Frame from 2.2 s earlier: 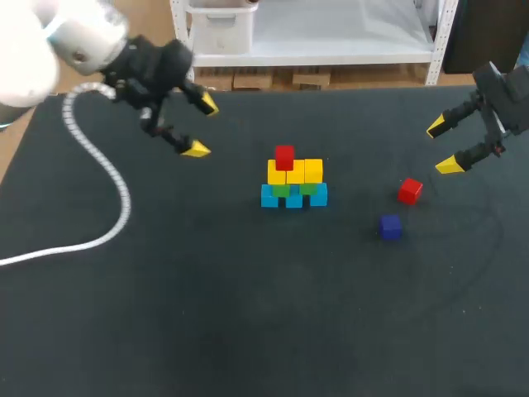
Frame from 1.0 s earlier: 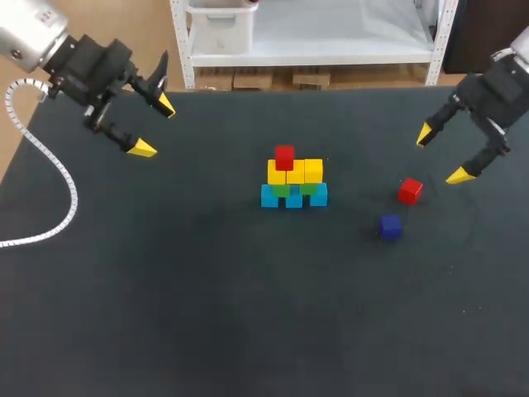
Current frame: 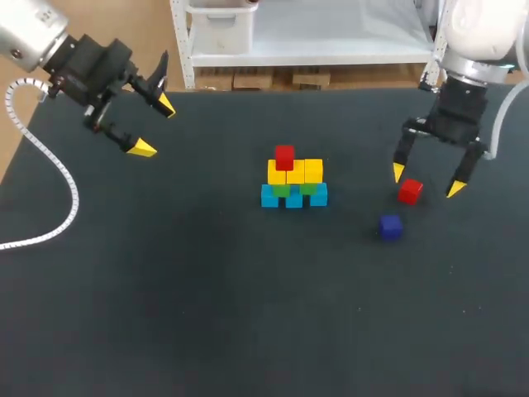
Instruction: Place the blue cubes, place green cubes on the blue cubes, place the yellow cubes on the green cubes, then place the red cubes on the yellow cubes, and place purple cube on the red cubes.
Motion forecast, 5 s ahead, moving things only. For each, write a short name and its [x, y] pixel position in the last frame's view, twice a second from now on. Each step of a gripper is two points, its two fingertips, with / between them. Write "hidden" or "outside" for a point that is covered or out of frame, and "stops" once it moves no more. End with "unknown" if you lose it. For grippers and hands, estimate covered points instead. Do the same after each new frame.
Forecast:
red cube: [410, 191] [410, 191] [410, 191] [404, 183] [373, 167] [341, 151] [317, 149] [309, 153] [305, 156] stops
robot's right gripper: [443, 195]/[397, 181] [436, 194]/[393, 173] [420, 192]/[399, 181] [412, 183]/[400, 174] [397, 151]/[390, 140] [349, 142]/[350, 133] [319, 154]/[321, 143] [315, 161]/[316, 149] [309, 160]/[310, 147] stops

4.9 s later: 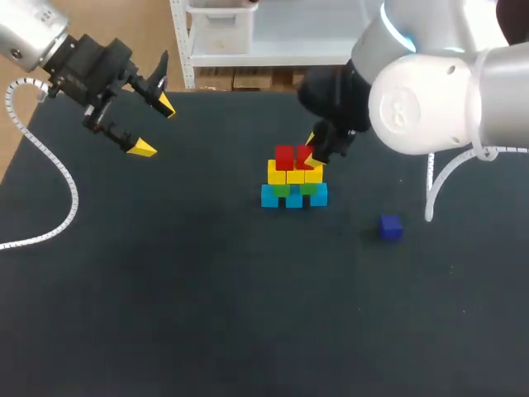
purple cube: [390, 227] [390, 227] [390, 227] [390, 227] [390, 227] [390, 227] [390, 227] [390, 227] [385, 207] [373, 176] [338, 136]
robot's right gripper: [311, 163]/[311, 150] [310, 163]/[311, 150] [308, 163]/[308, 150] [309, 171]/[311, 140] [360, 174]/[360, 139] [394, 224]/[389, 186] [404, 243]/[397, 202] [399, 242]/[391, 204] [394, 231]/[391, 217] [378, 181]/[378, 168] [341, 139]/[342, 125]

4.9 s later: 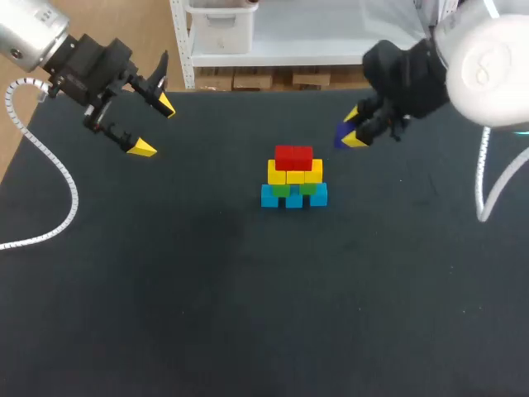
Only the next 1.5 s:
purple cube: [345, 136] [307, 139] [300, 142] [297, 144]
robot's right gripper: [349, 142]/[350, 128] [310, 145]/[310, 131] [300, 150]/[301, 136] [298, 150]/[299, 136]

